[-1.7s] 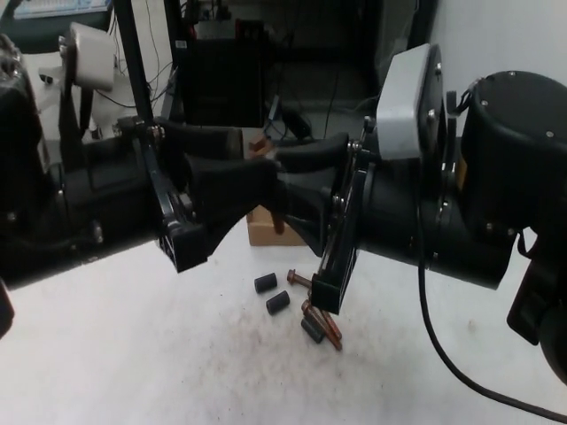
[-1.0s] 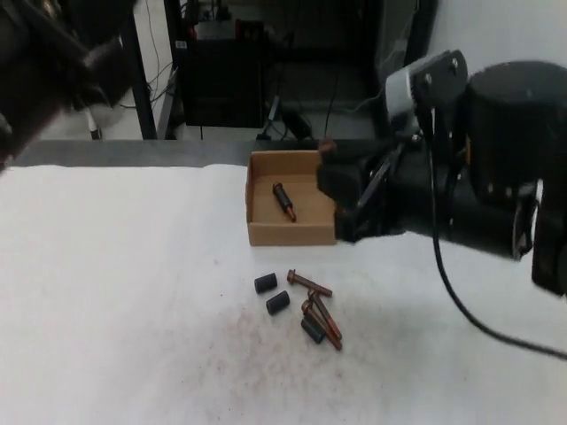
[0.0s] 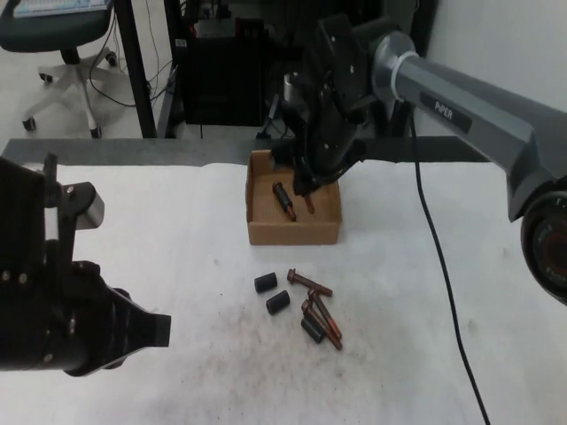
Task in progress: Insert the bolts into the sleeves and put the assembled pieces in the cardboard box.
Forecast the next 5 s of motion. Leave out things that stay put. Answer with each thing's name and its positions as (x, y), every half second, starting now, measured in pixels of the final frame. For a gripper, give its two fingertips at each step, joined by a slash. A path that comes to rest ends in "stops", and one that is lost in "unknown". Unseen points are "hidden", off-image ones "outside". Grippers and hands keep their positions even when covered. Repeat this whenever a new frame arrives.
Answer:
copper-colored bolt: (305, 193) (301, 198) (298, 203) hidden hidden hidden hidden hidden hidden hidden (297, 205)
black sleeve: (303, 188) (300, 193) (297, 199) hidden hidden hidden hidden hidden hidden hidden (296, 201)
copper-colored bolt: (309, 283) (309, 283) (309, 283) (309, 283) (309, 283) (309, 283) (309, 284) (309, 284) (307, 278) (304, 274) (300, 192)
left gripper: (120, 297)/(133, 332) (131, 297)/(148, 326) (142, 297)/(162, 319) (146, 301)/(167, 321) (146, 308)/(166, 327) (146, 311)/(166, 329) (146, 311)/(166, 329) (146, 311)/(166, 329) (146, 311)/(166, 329) (146, 322)/(166, 341) (164, 319)/(182, 336)
right gripper: (305, 182)/(300, 190) (301, 180)/(308, 200) (297, 179)/(317, 209) (271, 233)/(297, 244) (276, 270)/(295, 280) (295, 271)/(295, 283) (301, 269)/(296, 286) (304, 273)/(303, 300) (298, 268)/(295, 293) (295, 266)/(288, 289) (296, 184)/(291, 205)

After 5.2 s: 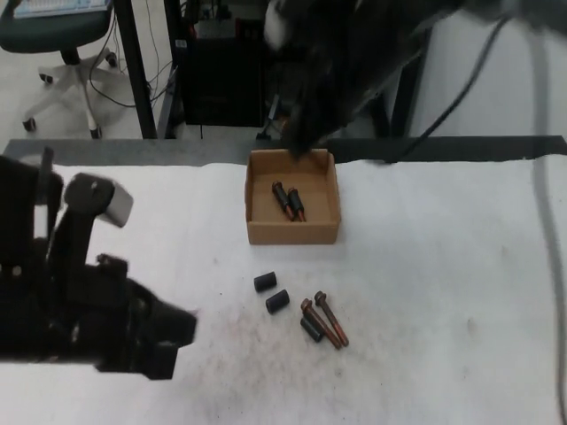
copper-colored bolt: (299, 139) (420, 190) (518, 177) (512, 202) (506, 227) (502, 242) (502, 242) (502, 242) (503, 247) (505, 256) (505, 258)
black sleeve: (266, 282) (266, 282) (266, 282) (265, 284) (264, 285) (261, 285) (258, 283) (256, 285) (256, 282) (259, 277) (257, 290)
black sleeve: (277, 302) (277, 302) (277, 302) (279, 306) (281, 309) (283, 314) (286, 319) stops
left gripper: (175, 314)/(193, 330) (264, 251)/(278, 270) (280, 289)/(300, 283) (276, 289)/(294, 297) (271, 289)/(288, 311) (268, 285)/(282, 316) (267, 280)/(278, 311) (265, 283)/(275, 315) (264, 282)/(273, 313) (267, 280)/(275, 310) (264, 296)/(277, 319)
right gripper: (297, 130)/(295, 151) (408, 164)/(402, 182) (508, 148)/(502, 166) (502, 173)/(497, 191) (495, 198)/(491, 216) (492, 212)/(487, 231) (492, 212)/(487, 231) (492, 212)/(487, 231) (492, 217)/(488, 236) (493, 225)/(488, 244) (493, 228)/(488, 245)

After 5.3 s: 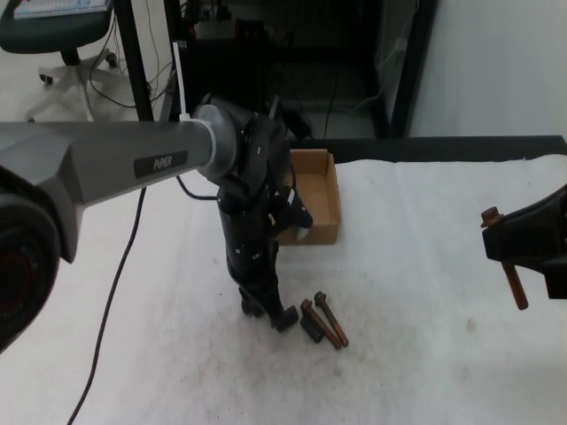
copper-colored bolt: (505, 258) (504, 258) (502, 259) (501, 259) (501, 259) (501, 259) (501, 259) (501, 259) (501, 259) (487, 164) (478, 48)
black sleeve: (252, 305) (250, 328) (248, 351) (246, 370) (246, 371) (247, 374) (249, 377) (251, 380) (249, 378) (288, 257) (258, 210)
left gripper: (258, 312)/(279, 324) (255, 327)/(277, 338) (253, 341)/(276, 353) (250, 355)/(274, 367) (245, 363)/(271, 380) (242, 368)/(270, 388) (240, 371)/(269, 394) (237, 375)/(268, 399) (242, 374)/(268, 401) (282, 252)/(299, 269) (259, 211)/(274, 237)
right gripper: (493, 228)/(488, 245) (491, 228)/(487, 246) (490, 229)/(486, 247) (489, 229)/(485, 247) (489, 229)/(485, 247) (489, 229)/(485, 247) (489, 229)/(485, 247) (489, 229)/(485, 247) (489, 229)/(485, 247) (480, 132)/(475, 148) outside

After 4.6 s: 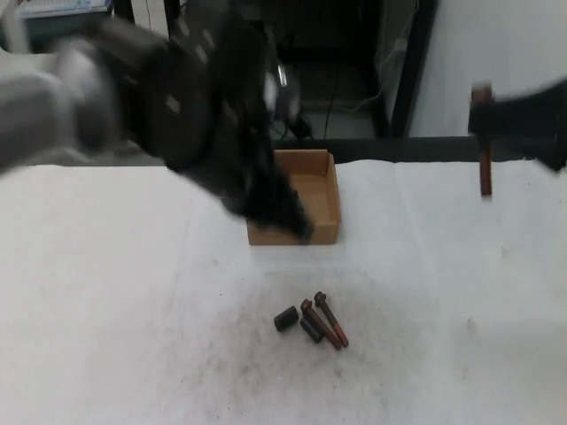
copper-colored bolt: (484, 140) (477, 25) (320, 59) (266, 81) (256, 88) (253, 110) (249, 136) (247, 142) (247, 148) (249, 154) (251, 162)
black sleeve: (299, 227) (248, 206) (244, 283) (255, 278) (260, 246) (259, 226) (257, 217) (256, 205) (252, 186) (252, 178) (252, 179)
left gripper: (292, 221)/(307, 236) (250, 208)/(266, 237) (245, 287)/(259, 318) (255, 282)/(270, 312) (260, 250)/(275, 280) (259, 230)/(274, 259) (257, 219)/(273, 248) (255, 207)/(273, 236) (251, 186)/(271, 213) (247, 171)/(270, 200) (247, 170)/(270, 199)
right gripper: (478, 108)/(472, 123) outside (279, 27)/(269, 53) (264, 40)/(253, 66) (253, 50)/(241, 75) (250, 71)/(238, 97) (245, 98)/(235, 122) (243, 104)/(232, 130) (243, 105)/(231, 139) (246, 108)/(231, 148) (254, 110)/(234, 153)

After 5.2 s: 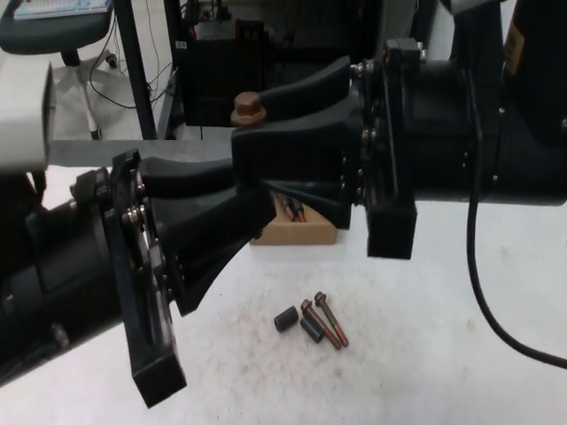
copper-colored bolt: (252, 165) hidden (269, 225) (280, 169) (293, 112) (304, 113) (300, 141) (303, 167) (307, 193) stops
black sleeve: (252, 180) (250, 174) (270, 210) (283, 165) (293, 110) (296, 114) (294, 143) (290, 177) (286, 210) (285, 217) (285, 217)
left gripper: (248, 172)/(269, 201) (244, 167)/(266, 196) (260, 205)/(277, 239) (276, 162)/(291, 188) (289, 109)/(303, 126) (295, 112)/(305, 132) (290, 135)/(303, 152) (273, 144)/(291, 160) (256, 153)/(280, 168) (220, 192)/(244, 206) (178, 239)/(202, 250)
right gripper: (258, 111)/(236, 154) (262, 101)/(247, 144) (274, 22)/(262, 47) (336, 69)/(328, 85) (405, 149)/(399, 162) (441, 214)/(436, 228) (447, 250)/(442, 264) (449, 254)/(444, 268) (451, 259)/(446, 273) (418, 266)/(415, 281) (375, 275)/(376, 290)

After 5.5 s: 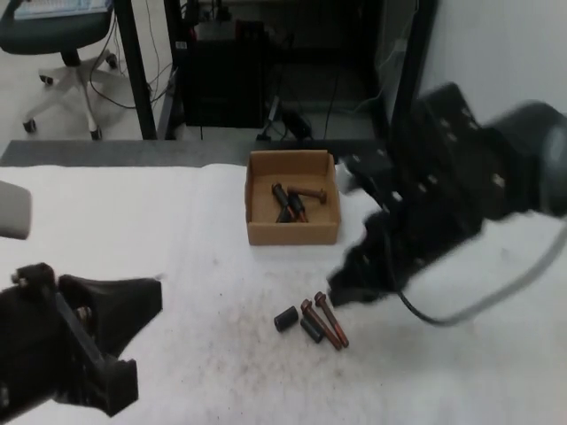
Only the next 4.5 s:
copper-colored bolt: (331, 319) (331, 319) (331, 319) (331, 319) (334, 319) (342, 321) (404, 278) (465, 236) (503, 211) (504, 210)
left gripper: (137, 285)/(160, 295) (158, 328)/(171, 338) (160, 340)/(171, 351) (160, 344)/(171, 356) (161, 349)/(172, 361) (162, 361)/(173, 373) (217, 347)/(232, 359) (272, 333)/(292, 345) (300, 322)/(324, 337) (289, 318)/(316, 339)
right gripper: (332, 283)/(338, 298) (307, 267)/(323, 277) (305, 283)/(324, 291) (306, 300)/(326, 308) (306, 312)/(328, 319) (308, 314)/(335, 320) (378, 263)/(393, 273) (448, 211)/(451, 226) (490, 179)/(487, 196) (491, 177)/(488, 194)

